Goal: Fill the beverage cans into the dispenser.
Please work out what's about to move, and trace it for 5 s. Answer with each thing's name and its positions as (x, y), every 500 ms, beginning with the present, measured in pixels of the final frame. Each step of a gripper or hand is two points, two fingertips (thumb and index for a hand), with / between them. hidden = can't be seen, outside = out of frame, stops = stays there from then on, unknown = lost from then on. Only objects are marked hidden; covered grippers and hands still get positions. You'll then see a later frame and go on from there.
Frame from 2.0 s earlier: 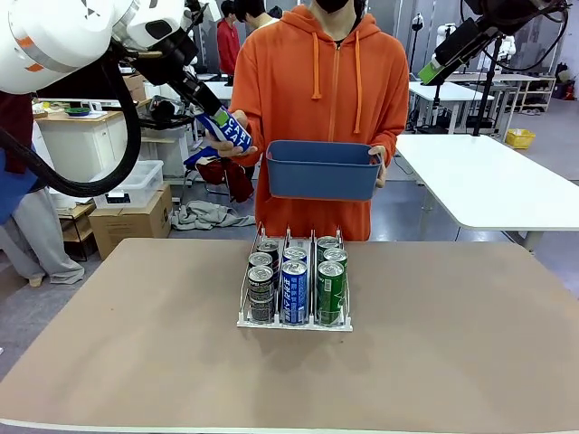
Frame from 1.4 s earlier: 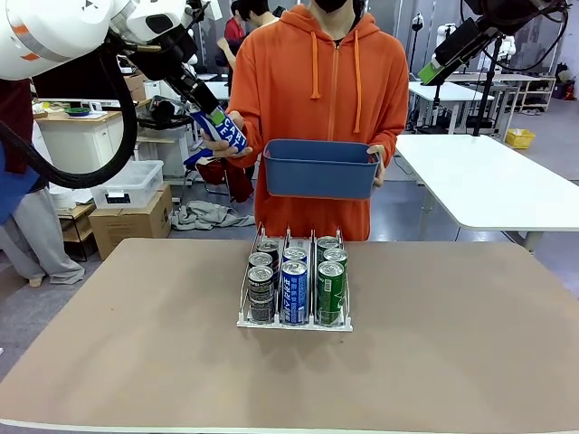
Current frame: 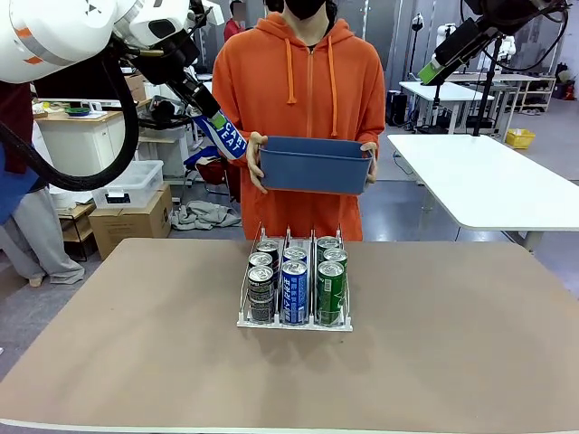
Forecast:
blue Pocari Sweat can: (222, 133) (225, 136) (238, 151) (250, 174) (262, 197) (279, 224) (289, 250) (291, 269) (291, 278) (280, 262) (284, 267)
blue plastic bin: (315, 165) (320, 163) (327, 160) stops
hand on the left: (265, 141)/(263, 175) (272, 139)/(266, 173) (281, 138)/(274, 171) (282, 138)/(275, 170) (283, 138)/(276, 170) (283, 138)/(276, 170) outside outside outside outside outside
hand on the right: (361, 148)/(367, 177) (367, 147)/(373, 176) (374, 145)/(379, 173) stops
robot's left gripper: (222, 125)/(209, 115) (224, 128)/(211, 117) (246, 150)/(231, 137) (260, 190)/(248, 174) (260, 192)/(248, 176) (292, 224)/(278, 204) (298, 251)/(285, 229) (299, 277)/(290, 253) (300, 283)/(291, 259) (287, 269)/(280, 243) (291, 272)/(282, 248)

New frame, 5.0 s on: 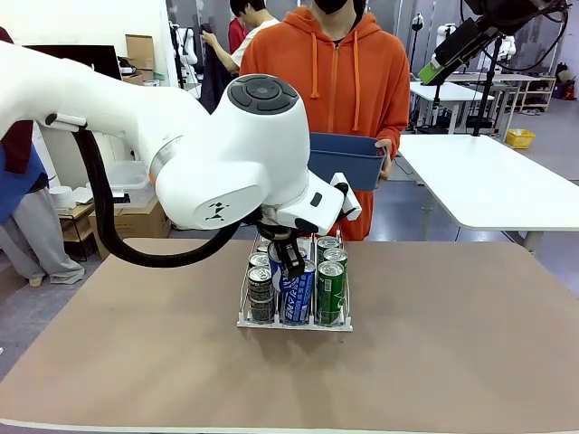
blue Pocari Sweat can: (284, 267) (289, 281) (290, 290) (292, 295) (290, 285) (290, 285) (292, 290) stops
blue Pocari Sweat can: (299, 292) (299, 291) (299, 290) (299, 287) (300, 278) stops
blue Pocari Sweat can: (295, 278) (296, 276) (296, 275) hidden hidden hidden hidden hidden hidden (297, 265) (297, 265)
robot's left gripper: (291, 272)/(282, 248) (293, 284)/(284, 261) (296, 294)/(287, 271) (299, 300)/(289, 278) (299, 288)/(289, 267) (299, 285)/(290, 265) (300, 295)/(291, 275) (307, 295)/(295, 269) (306, 281)/(290, 248) (301, 256)/(283, 219) (300, 257)/(283, 221)

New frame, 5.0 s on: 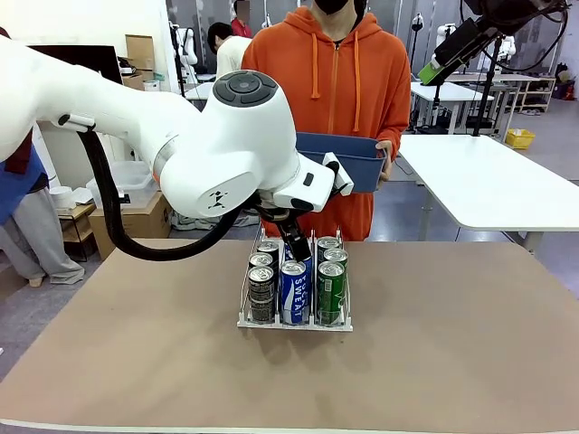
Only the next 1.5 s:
robot's left gripper: (300, 257)/(283, 221) (301, 257)/(283, 220) (283, 212)/(268, 180) (200, 118)/(194, 90)

